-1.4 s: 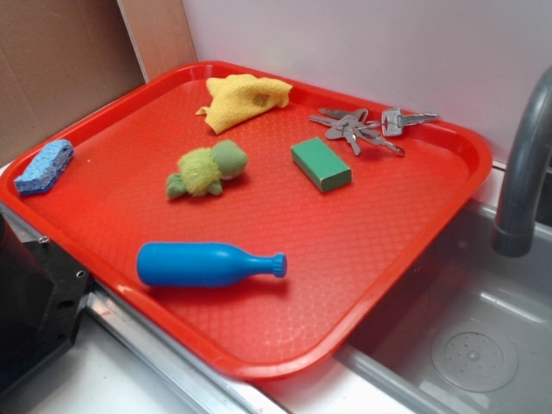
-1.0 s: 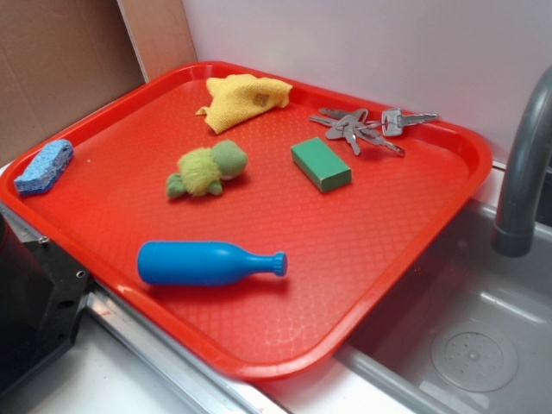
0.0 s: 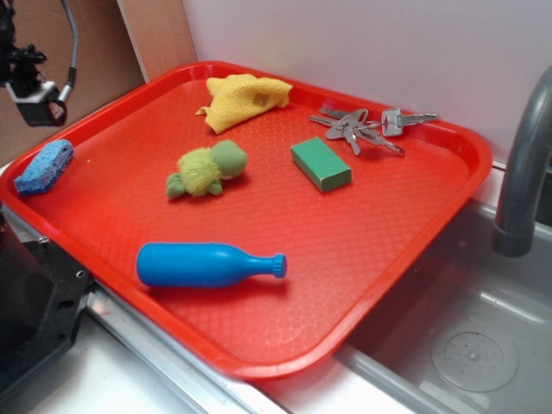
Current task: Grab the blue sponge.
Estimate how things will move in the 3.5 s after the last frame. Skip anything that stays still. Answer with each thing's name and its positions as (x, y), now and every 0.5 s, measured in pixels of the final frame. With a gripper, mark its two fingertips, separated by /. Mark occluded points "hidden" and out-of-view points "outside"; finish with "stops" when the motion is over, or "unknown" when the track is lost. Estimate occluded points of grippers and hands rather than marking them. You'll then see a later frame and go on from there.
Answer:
blue sponge: (44, 167) (44, 167) (44, 167) (68, 182) (86, 191) (91, 167) (96, 124) (129, 59)
robot's right gripper: outside/(52, 124) (14, 168)/(70, 169) (34, 164)/(82, 167) (62, 181)/(95, 182) (95, 178)/(132, 184) (100, 189)/(145, 199) (96, 185)/(128, 194) (156, 55)/(184, 65)

